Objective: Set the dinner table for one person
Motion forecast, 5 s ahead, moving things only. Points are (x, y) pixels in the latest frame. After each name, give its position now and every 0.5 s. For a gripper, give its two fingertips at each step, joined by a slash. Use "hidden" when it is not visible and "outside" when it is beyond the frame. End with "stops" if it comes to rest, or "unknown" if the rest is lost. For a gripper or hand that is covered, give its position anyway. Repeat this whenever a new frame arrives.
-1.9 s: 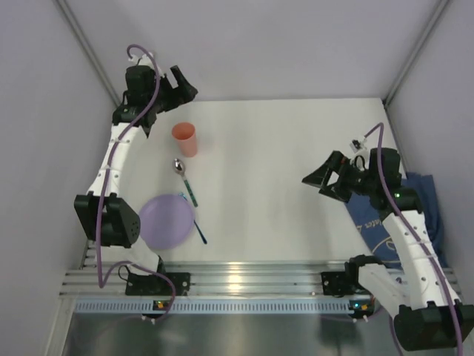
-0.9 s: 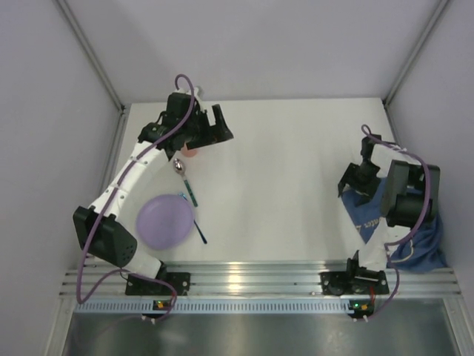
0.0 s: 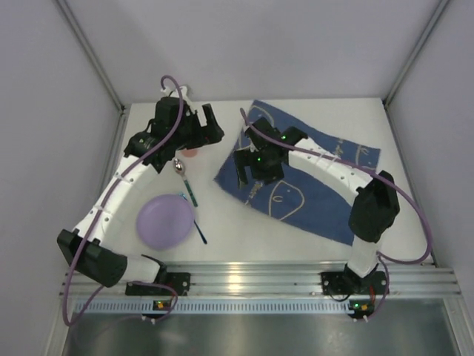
blue cloth placemat: (300, 172) (261, 170) (263, 171) (267, 171) stops
salmon pink cup: (185, 139) hidden hidden (185, 139) (184, 138) (180, 136) (179, 135) stops
green-handled spoon: (185, 181) (184, 183) (184, 183) (184, 183) (184, 183) (182, 183) (176, 175) (218, 157) (272, 160) (305, 173) (309, 173)
purple plate: (165, 221) (164, 222) (164, 222) (164, 222) (164, 222) (164, 222) (158, 228) (154, 232) stops
blue metallic fork: (193, 217) (193, 217) (193, 217) (193, 217) (193, 217) (193, 217) (184, 217) (180, 217) stops
robot's left gripper: (197, 139)/(223, 133) (202, 154)/(227, 149) (186, 162)/(213, 157) (164, 171)/(190, 165) (167, 178)/(190, 176) (172, 181)/(182, 179) (170, 179)/(170, 179) (206, 138)/(206, 138) (292, 149)/(292, 149) (300, 163)/(308, 162) (247, 122)/(262, 117)
robot's right gripper: (241, 186)/(266, 182) (279, 186)/(305, 188) (295, 204)/(319, 211) (303, 202)/(327, 209) (309, 174)/(334, 181) (313, 187)/(339, 194) (314, 189)/(341, 195) (316, 189)/(342, 195) (328, 199)/(356, 208) (331, 213)/(360, 223) (330, 213)/(358, 223)

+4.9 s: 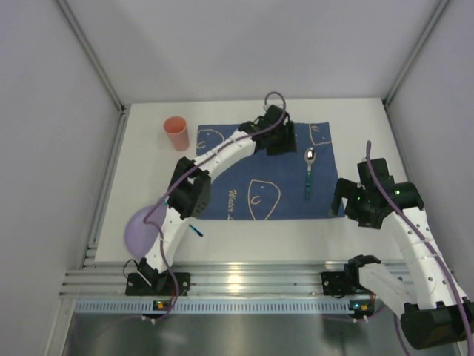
salmon pink cup: (176, 133) (176, 133) (177, 133) (181, 132) (214, 133) (266, 143) (276, 147) (299, 133) (320, 121) (318, 125) (317, 125)
robot's left gripper: (282, 152)/(296, 149) (161, 109)/(176, 101) (154, 138)/(166, 132) (167, 138)/(171, 136) (195, 122)/(195, 122) (258, 143)/(259, 143) (261, 140)/(271, 142) (214, 141)/(236, 140) (189, 162)/(215, 159) (169, 179)/(193, 171) (155, 195)/(177, 184)
robot's right gripper: (331, 213)/(359, 223) (324, 208)/(351, 218) (322, 204)/(349, 213) (319, 201)/(346, 210) (299, 163)/(324, 170) (275, 136)/(298, 142) (287, 154)/(287, 154) (297, 132)/(298, 132) (328, 129)/(328, 129) (317, 130)/(331, 137) (316, 107)/(337, 120)

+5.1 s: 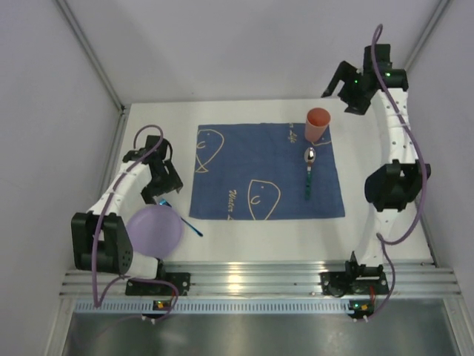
blue cloth placemat: (267, 171) (267, 171) (267, 171) (267, 171) (268, 172) (268, 173) (254, 175) (248, 174) stops
salmon pink cup: (317, 125) (317, 125) (317, 125) (317, 125) (317, 125) (315, 125) (303, 127) (299, 127) stops
green-handled spoon: (309, 173) (309, 173) (309, 173) (309, 173) (309, 173) (307, 173) (297, 175) (291, 175) stops
purple plate: (153, 232) (154, 232) (147, 227) (195, 176) (234, 166) (256, 173) (235, 176) (247, 168) (244, 173) stops
robot's left gripper: (156, 203)/(177, 192) (167, 214)/(180, 207) (169, 214)/(169, 214) (202, 159)/(202, 159) (271, 166)/(271, 166) (288, 173)/(288, 173) (253, 178)/(253, 178) (270, 163)/(271, 163) (256, 178)/(274, 183) (199, 187)/(218, 183) (179, 234)/(196, 227)
robot's right gripper: (323, 96)/(345, 110) (330, 135)/(353, 147) (333, 142)/(358, 153) (331, 153)/(356, 165) (337, 173)/(363, 185) (340, 184)/(367, 197) (340, 185)/(367, 197) (340, 185)/(367, 197) (339, 185)/(366, 197) (337, 188)/(364, 200) (335, 189)/(361, 200)

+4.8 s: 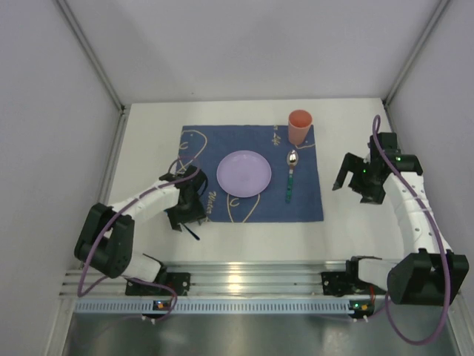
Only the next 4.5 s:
blue metallic fork: (178, 219) (178, 219) (177, 219) (164, 210) (175, 188) (194, 175) stops
robot's left gripper: (182, 230)/(199, 224) (180, 232)/(191, 226) (179, 226)/(180, 225) (165, 223)/(165, 223) (173, 181)/(173, 181) (197, 176)/(197, 176) (176, 170)/(196, 168) (154, 190)/(176, 188) (154, 174)/(175, 171) (157, 172)/(180, 171)
robot's right gripper: (335, 188)/(361, 200) (335, 189)/(361, 200) (333, 190)/(359, 200) (333, 189)/(359, 199) (333, 188)/(359, 198) (333, 191)/(359, 202) (327, 188)/(352, 198) (325, 178)/(349, 184) (322, 182)/(345, 184) (322, 183)/(342, 190)

